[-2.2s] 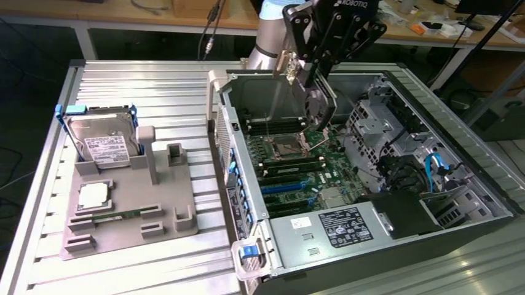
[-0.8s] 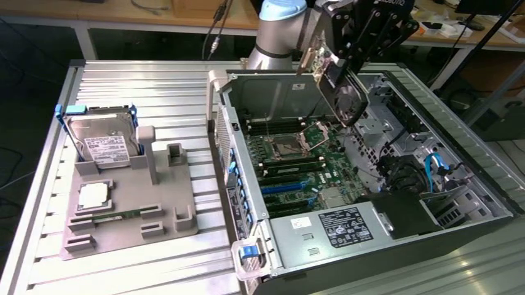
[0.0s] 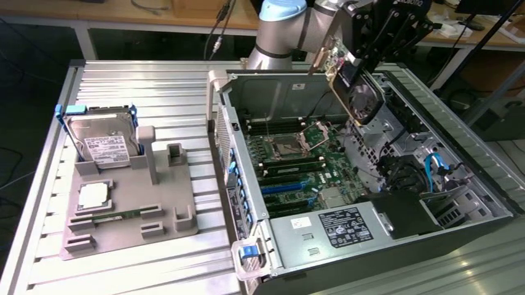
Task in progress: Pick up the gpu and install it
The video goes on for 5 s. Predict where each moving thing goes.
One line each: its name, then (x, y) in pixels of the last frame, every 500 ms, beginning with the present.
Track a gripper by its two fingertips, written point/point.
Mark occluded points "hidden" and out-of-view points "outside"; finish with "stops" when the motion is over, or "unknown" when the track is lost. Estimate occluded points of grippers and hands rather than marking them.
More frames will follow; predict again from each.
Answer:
gripper: (360, 78)/(351, 78) (366, 78)/(357, 77) (366, 78)/(357, 77) (366, 78)/(357, 77) (366, 78)/(357, 77) (366, 78)/(357, 77) (367, 79)/(358, 79) (369, 81)/(360, 81) stops

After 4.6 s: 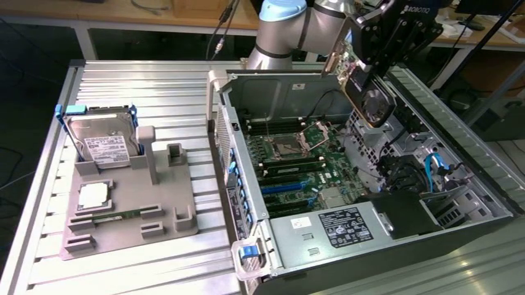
graphics card: (362, 86) (361, 87) (360, 88) (358, 90) (356, 92) (353, 94) (350, 95) (347, 97) (345, 99) (342, 101) (340, 104)
gripper: (371, 82)/(362, 82) (370, 82)/(362, 84) (368, 84)/(361, 86) (367, 85)/(360, 88) (366, 87)/(359, 90) (364, 89)/(359, 92) (362, 90)/(358, 95) (360, 92)/(357, 97) (358, 95)/(356, 101) (356, 98)/(355, 104) (354, 101)/(354, 107)

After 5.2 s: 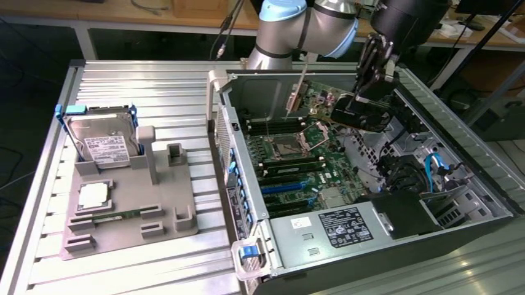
graphics card: (340, 106) (339, 110) (338, 114) (337, 117) (335, 121) (332, 126) (330, 130) (324, 136) (315, 145) (303, 156) (297, 161)
gripper: (352, 102)/(353, 109) (350, 105)/(352, 112) (349, 107)/(351, 114) (347, 110)/(350, 117) (345, 112)/(350, 119) (343, 116)/(348, 123) (341, 120)/(346, 127) (339, 124)/(344, 131) (325, 135)/(329, 143) (312, 149)/(315, 156) (306, 155)/(309, 162)

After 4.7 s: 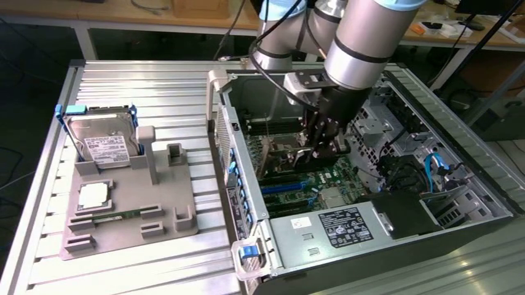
graphics card: (299, 160) (296, 162) (294, 164) (293, 165) (292, 166) (291, 168) (290, 169) (289, 170) stops
gripper: (308, 151)/(311, 158) (305, 156)/(308, 163) (302, 156)/(305, 163) (302, 158)/(305, 166) (302, 160)/(305, 167) (301, 161)/(304, 168) (299, 162)/(302, 169) (299, 163)/(302, 170) (297, 164)/(300, 171) stops

